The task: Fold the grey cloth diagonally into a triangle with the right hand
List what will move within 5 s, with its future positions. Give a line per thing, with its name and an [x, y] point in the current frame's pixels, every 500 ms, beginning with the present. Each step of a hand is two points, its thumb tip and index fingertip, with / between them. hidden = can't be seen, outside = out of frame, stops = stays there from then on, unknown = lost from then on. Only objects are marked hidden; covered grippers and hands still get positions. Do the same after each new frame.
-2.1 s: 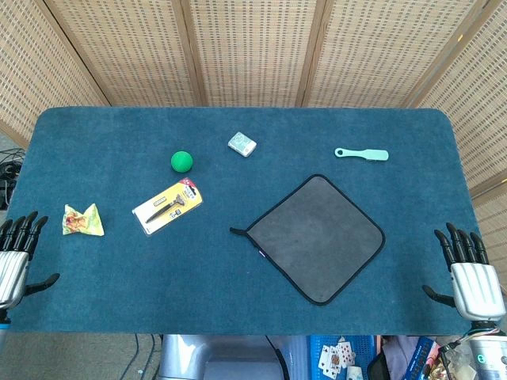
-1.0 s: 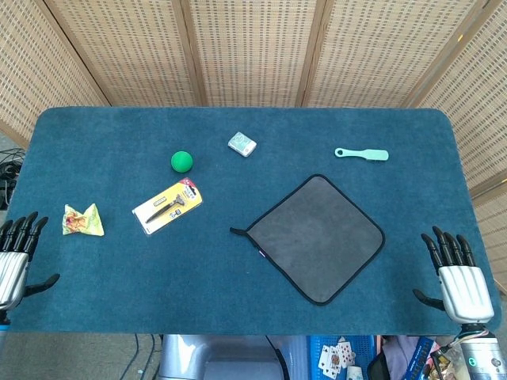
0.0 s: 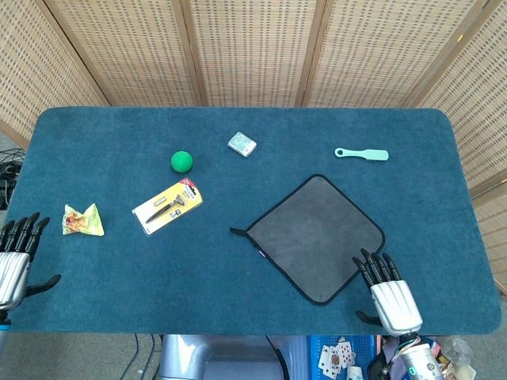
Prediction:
left robot hand: [60, 275]/[49, 218] [63, 276]/[54, 218] [64, 276]/[55, 218] [64, 276]/[55, 219] [65, 276]/[56, 219] [66, 276]/[57, 219] [67, 277]/[58, 220] stops
right robot hand: [356, 312]/[353, 257] [338, 313]/[336, 259] [330, 306]/[330, 256] [324, 307]/[325, 256] [321, 308]/[321, 258] [319, 307]/[320, 257] [320, 301]/[320, 255] [324, 291]/[321, 259] [325, 290]/[324, 281] [324, 289]/[326, 285] [324, 286]/[326, 282]

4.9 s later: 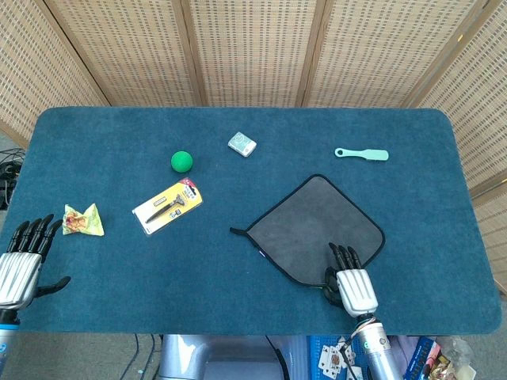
grey and green cloth: [316, 234] [316, 234] [316, 230] [316, 226] [315, 223] [314, 220] [315, 217] [315, 217] stops
right robot hand: [324, 287]/[326, 283] [323, 279]/[326, 275] [321, 254]/[324, 250] [318, 231]/[321, 226] [308, 220]/[311, 215] [307, 208]/[310, 203] [312, 198]/[314, 194] [312, 196]/[315, 192] [319, 191]/[322, 186] [320, 188]/[323, 184] [319, 186]/[322, 181]

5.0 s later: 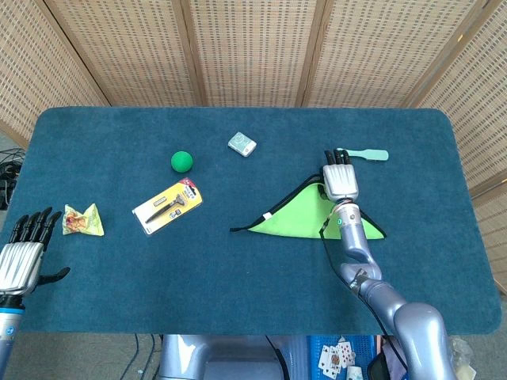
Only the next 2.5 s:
right robot hand: [319, 186]/[322, 181] [319, 184]/[322, 179] [319, 183]/[322, 179] [319, 184]/[320, 174] [321, 184]/[321, 157] [326, 193]/[325, 158]

